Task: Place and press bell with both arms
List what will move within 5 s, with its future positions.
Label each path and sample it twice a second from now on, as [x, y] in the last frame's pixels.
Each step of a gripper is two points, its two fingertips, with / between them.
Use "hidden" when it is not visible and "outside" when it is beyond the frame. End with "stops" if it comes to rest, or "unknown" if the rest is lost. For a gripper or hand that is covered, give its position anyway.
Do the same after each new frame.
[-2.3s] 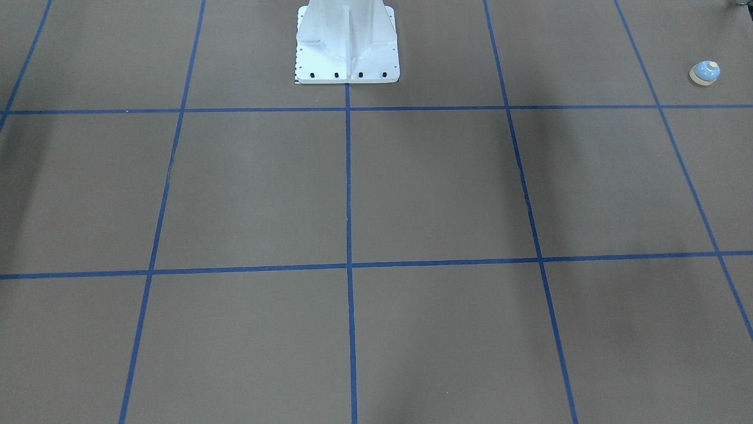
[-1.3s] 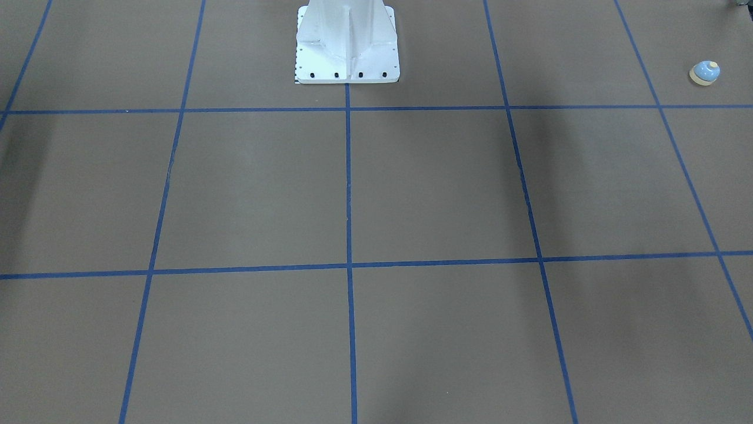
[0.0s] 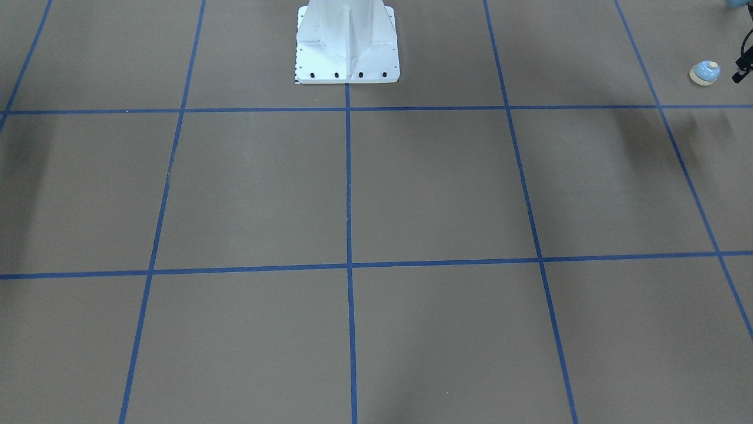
robot's left gripper: outside/[734, 81] [750, 77]/[721, 77] [746, 75]/[718, 75] [747, 77]/[718, 78] [747, 74]/[715, 79] [744, 65]/[712, 69] [737, 61]/[707, 64] [735, 67]/[705, 69] [728, 67]/[700, 69] [722, 66]/[696, 68] [721, 70]/[695, 72]

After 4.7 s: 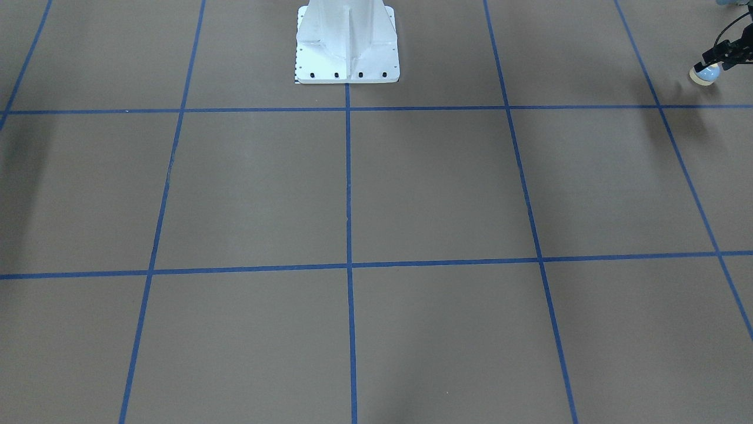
small blue bell: [704, 73] [704, 73] [704, 73] [702, 73] [697, 75] [693, 86] [692, 111] [690, 136] [643, 161] [578, 187] [502, 209]
robot's left gripper: [721, 69]/[696, 70] [720, 70]/[695, 71] [719, 69]/[695, 70] [712, 70]/[696, 71] [706, 72]/[691, 72] [700, 75]/[685, 74] [698, 90]/[684, 89] [697, 128]/[682, 128] [695, 166]/[677, 171] [650, 189]/[627, 198] [505, 196]/[479, 208]

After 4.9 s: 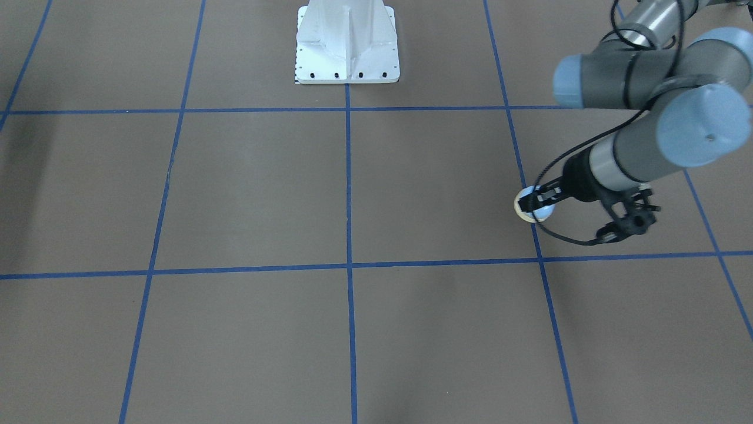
small blue bell: [533, 205] [428, 220] [395, 228] [369, 234] [355, 242] [353, 249] [351, 257] [351, 262] stops
robot's left gripper: [545, 194]/[520, 206] [437, 208]/[411, 221] [387, 220]/[361, 232] [373, 225]/[346, 235] [366, 233]/[340, 244] [363, 245]/[337, 256] [363, 249]/[336, 259] [365, 248]/[335, 259] [369, 245]/[329, 260] [393, 250]/[351, 270] [480, 258]/[437, 276]

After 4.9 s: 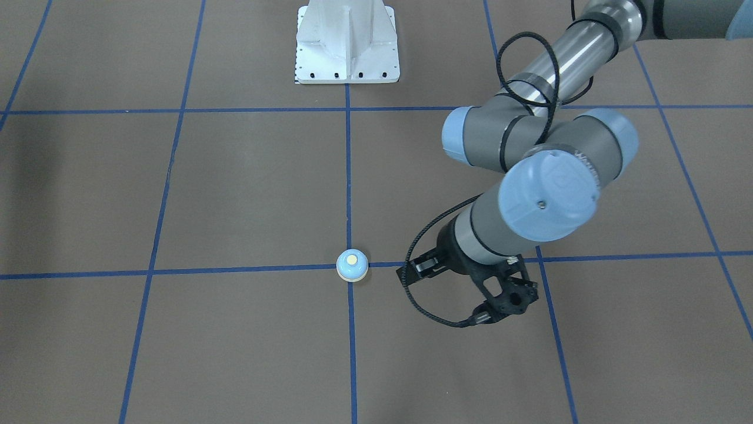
robot's left gripper: [450, 257]/[406, 276] [571, 252]/[528, 262] [685, 228]/[641, 229] [705, 211]/[661, 211] stops
robot's right gripper: outside outside [125, 215]/[72, 210] [240, 217]/[190, 208] [310, 255]/[267, 244] [347, 263]/[308, 252] [356, 260]/[339, 253] [355, 261]/[355, 261] [354, 260]/[354, 260] [354, 264]/[354, 264] [356, 268]/[356, 268]

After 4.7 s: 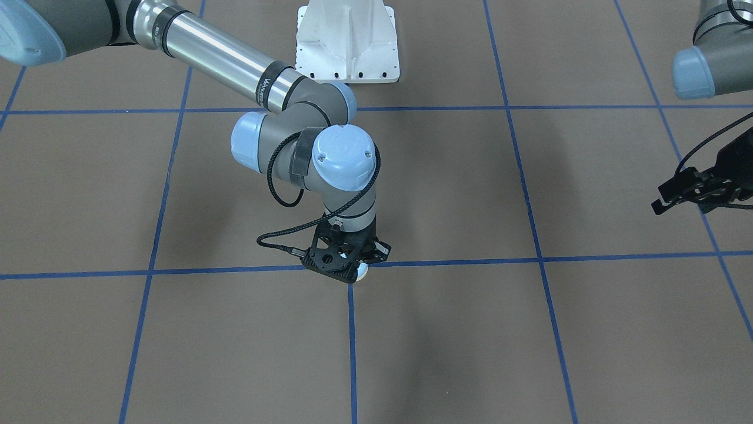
robot's right gripper: [357, 266]/[357, 266] [353, 270]/[353, 270] [349, 270]/[349, 270] [350, 267]/[350, 267] [351, 266]/[351, 266] [351, 266]/[351, 266] [356, 267]/[356, 267] [351, 267]/[351, 267] [349, 265]/[349, 265] [353, 269]/[353, 269] [337, 270]/[323, 265]

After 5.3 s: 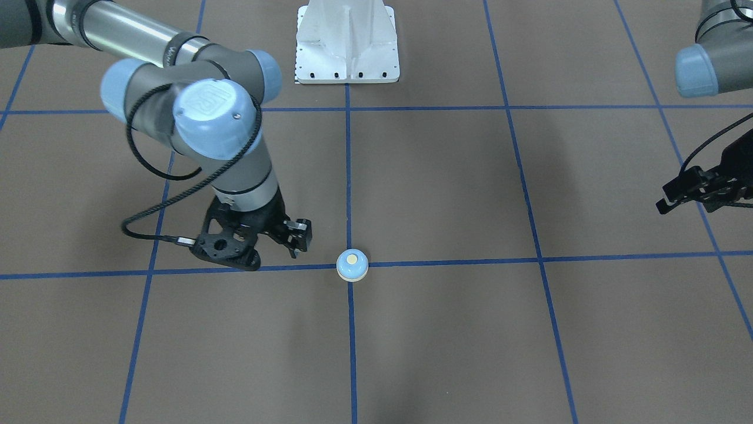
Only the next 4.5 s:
robot's left gripper: [704, 209]/[661, 210] [747, 202]/[701, 200] outside outside outside outside outside outside stops
robot's right gripper: [297, 257]/[263, 249] [154, 230]/[95, 226] [6, 198]/outside outside outside outside outside outside outside outside

